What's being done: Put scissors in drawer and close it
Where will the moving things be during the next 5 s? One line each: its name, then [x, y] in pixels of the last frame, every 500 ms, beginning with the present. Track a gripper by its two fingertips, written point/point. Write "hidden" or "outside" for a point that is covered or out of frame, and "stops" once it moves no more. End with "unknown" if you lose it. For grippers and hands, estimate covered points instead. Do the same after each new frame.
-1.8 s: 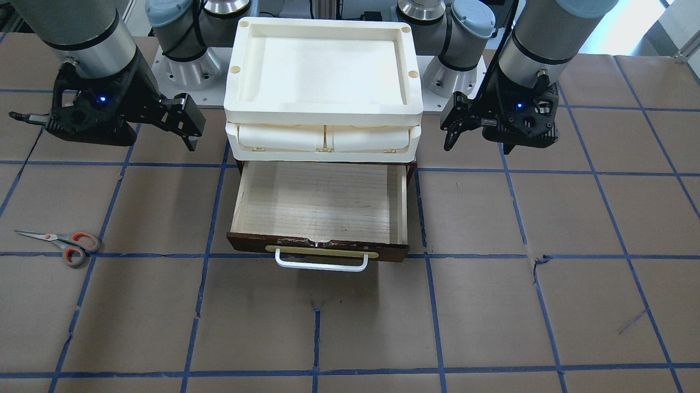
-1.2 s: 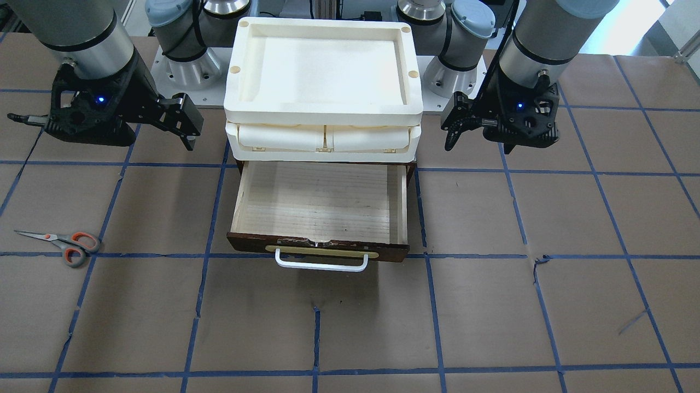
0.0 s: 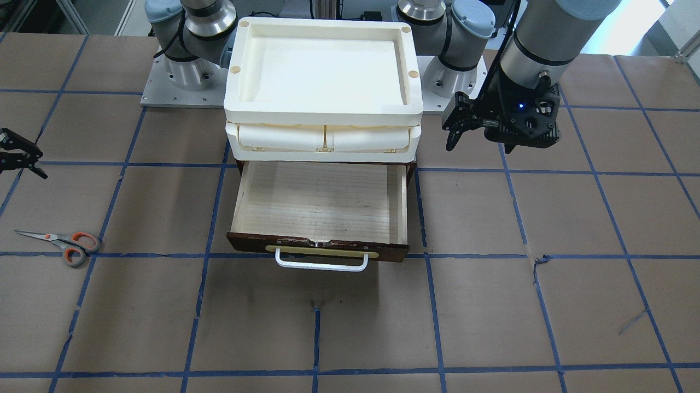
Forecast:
orange-handled scissors: [63, 243] [63, 243] [63, 243] [63, 243] [63, 243] [63, 243] [63, 243] [83, 242] [115, 238] [148, 235] [202, 230]
robot's right gripper: [44, 179]/outside [33, 202]/outside [47, 213]/[23, 249] [60, 221]/[39, 256] [65, 226]/[45, 261] [68, 228]/[49, 261] [62, 240]/[55, 252] [38, 241]/[28, 253] [64, 241]/[51, 254] [166, 218]/[154, 232] [259, 198]/[252, 212]

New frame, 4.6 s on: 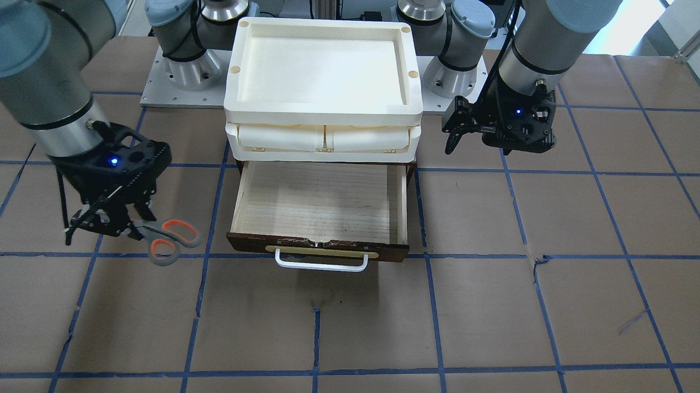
orange-handled scissors: [153, 235] [212, 229] [271, 224] [318, 220] [321, 220] [324, 220] [326, 221] stops
robot's right gripper: [183, 213]/[172, 228] [272, 196]/[265, 210] [305, 207]/[303, 221] [315, 209]/[314, 223] [324, 210]/[323, 224] [322, 212]/[321, 226] [321, 212]/[320, 225] [323, 212]/[322, 226] [325, 211]/[324, 228] [326, 206]/[323, 232] [307, 195]/[301, 222]

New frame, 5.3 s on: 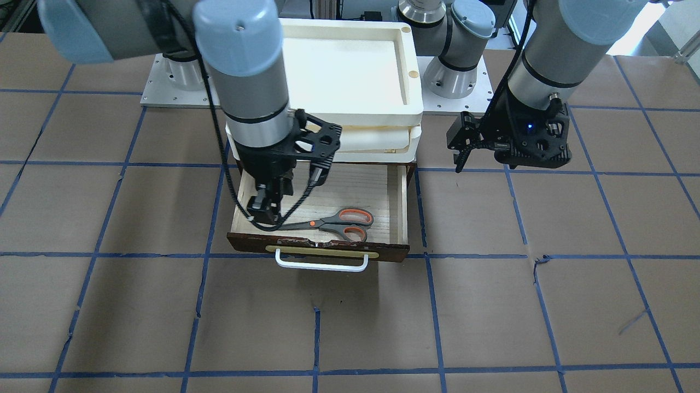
orange-handled scissors: [329, 225] [329, 225] [329, 225] [329, 225] [329, 225] [330, 224] [332, 220] [333, 210] [334, 196] [336, 181] [336, 179]
wooden drawer with white handle: [320, 210] [320, 210] [320, 210] [320, 210] [320, 210] [321, 209] [324, 205] [325, 198] [326, 188] [327, 177] [327, 176]
robot's left gripper: [510, 171]/[459, 167] [490, 220]/[440, 214] [464, 254]/[418, 251] [443, 265]/[399, 262] [437, 268]/[394, 264] [434, 261]/[392, 258] [431, 245]/[388, 242] [430, 229]/[388, 225] [427, 216]/[386, 212] [426, 195]/[385, 192] [426, 185]/[385, 183]
robot's right gripper: [253, 189]/[236, 219] [192, 154]/[147, 178] [199, 155]/[140, 165] [193, 155]/[135, 157] [190, 154]/[133, 154] [185, 150]/[126, 149] stops

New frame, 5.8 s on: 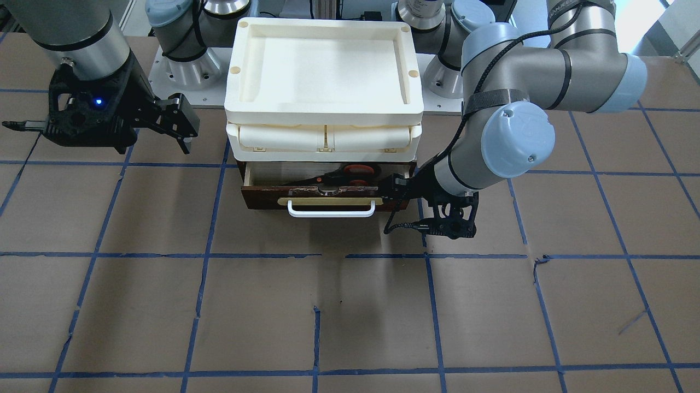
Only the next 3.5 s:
robot's left gripper: [427, 202]/[386, 199] [425, 199]/[385, 196] [423, 194]/[383, 192] [422, 184]/[383, 182] [419, 178]/[379, 176] [434, 198]/[390, 195] [475, 189]/[425, 187] [512, 161]/[459, 163]

